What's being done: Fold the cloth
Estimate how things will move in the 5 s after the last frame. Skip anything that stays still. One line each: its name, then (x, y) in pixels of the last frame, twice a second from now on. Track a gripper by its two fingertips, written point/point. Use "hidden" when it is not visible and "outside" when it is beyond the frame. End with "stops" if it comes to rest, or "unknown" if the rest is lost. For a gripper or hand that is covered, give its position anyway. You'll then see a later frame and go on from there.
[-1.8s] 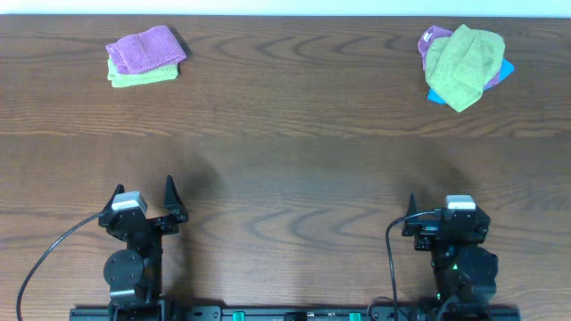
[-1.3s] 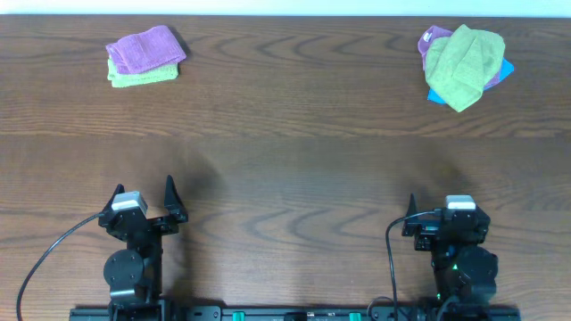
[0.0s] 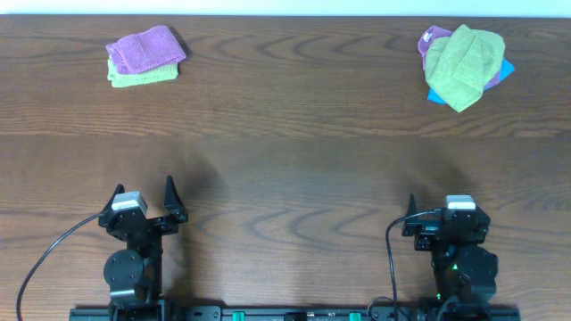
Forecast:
robot's right gripper: (412, 196)/(463, 196) (412, 196)/(463, 196) (412, 196)/(463, 196) (412, 196)/(463, 196) (412, 196)/(463, 196) (406, 181)/(459, 173) (405, 168)/(462, 153) (415, 57)/(461, 55) (442, 45)/(481, 51) (454, 58)/(480, 64) (467, 69)/(469, 69)

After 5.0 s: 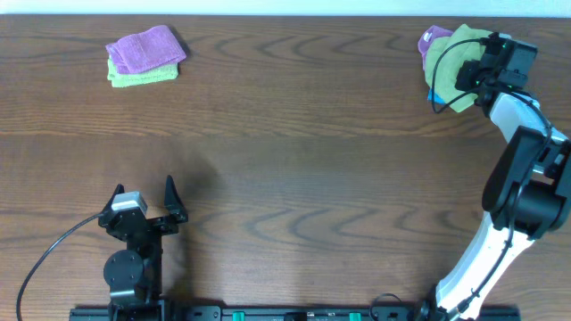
green cloth: (464, 66) (464, 65) (464, 62) (464, 57) (469, 42) (471, 39) (438, 121) (362, 176) (335, 172) stops
robot's right gripper: (467, 69)/(469, 69) (466, 58)/(479, 60) (456, 76)/(481, 79) (466, 77)/(466, 77) (493, 35)/(493, 35) (480, 13)/(480, 13) (462, 145)/(462, 145) (377, 162)/(377, 162) (340, 165)/(373, 151) (341, 152)/(352, 148) (347, 164)/(372, 158)

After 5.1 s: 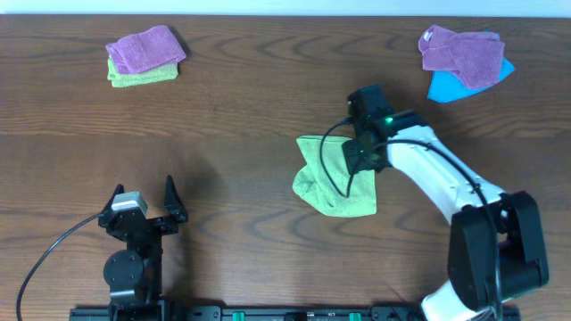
green cloth: (337, 176) (337, 176) (337, 173) (338, 156) (352, 140) (369, 113) (343, 91) (318, 100) (293, 111) (262, 131) (250, 151)
robot's right gripper: (353, 162)/(378, 157) (363, 156)/(381, 152) (370, 159)/(370, 159) (363, 113)/(363, 113) (393, 86)/(393, 86) (403, 48)/(403, 48) (317, 53)/(317, 53) (264, 102)/(264, 102) (271, 62)/(271, 62) (249, 69)/(249, 69) (319, 62)/(327, 57)

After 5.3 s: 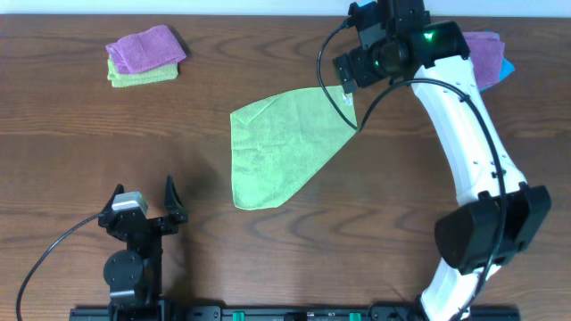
robot's left gripper: (123, 186)/(169, 178) (123, 186)/(169, 178) (123, 186)/(169, 178) (167, 183)/(197, 181) (198, 190)/(220, 195) (202, 178)/(226, 184) (234, 145)/(270, 149) (215, 107)/(253, 116) (227, 103)/(261, 122) (226, 107)/(258, 124) (227, 96)/(260, 111)
robot's right gripper: (338, 75)/(379, 56) (346, 84)/(390, 64) (387, 174)/(439, 150) (388, 280)/(432, 247) (383, 284)/(422, 247) (374, 241)/(416, 207) (397, 217)/(450, 193) (416, 211)/(476, 194) (413, 203)/(472, 186) stops

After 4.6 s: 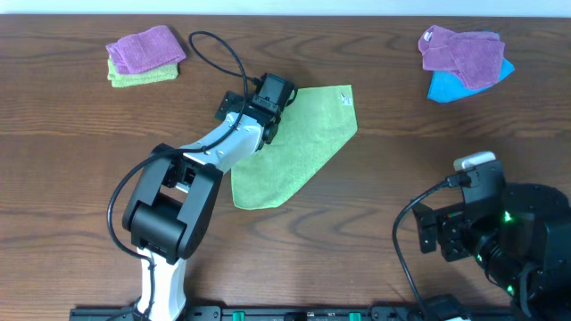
robot's left gripper: (227, 104)/(259, 121) (225, 94)/(258, 108) (232, 97)/(265, 113) (223, 92)/(257, 107) (232, 95)/(265, 110) (231, 90)/(262, 106) (213, 74)/(243, 90) (200, 77)/(228, 93) (183, 133)/(234, 138) (241, 146)/(267, 146) (242, 110)/(247, 110)
robot's right gripper: (412, 201)/(471, 184) (412, 202)/(471, 184) (408, 197)/(465, 180) (407, 197)/(464, 179) (406, 197)/(464, 179) (405, 197)/(462, 179) (405, 197)/(461, 179) (398, 161)/(454, 146) (440, 205)/(508, 187) (401, 207)/(455, 195) (382, 158)/(428, 151)

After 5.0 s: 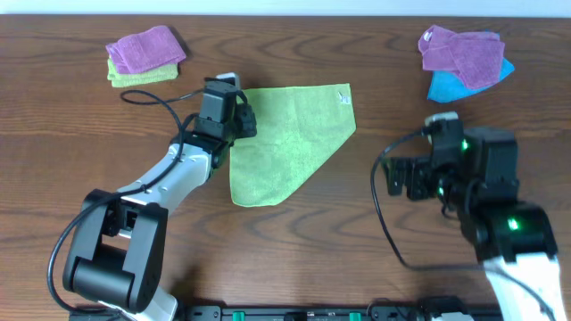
green cloth: (283, 136) (283, 136) (283, 136) (283, 136) (283, 136) (282, 136) (279, 137) (272, 138) (264, 139) stops
robot's right gripper: (382, 158)/(428, 151) (369, 137)/(405, 135) (366, 135)/(398, 133) (352, 130)/(378, 129) (351, 123)/(377, 121) (345, 121)/(368, 121) (309, 136)/(327, 136) (307, 133)/(321, 141) (327, 57)/(321, 47) (327, 98)/(341, 107) (309, 134)/(335, 128)

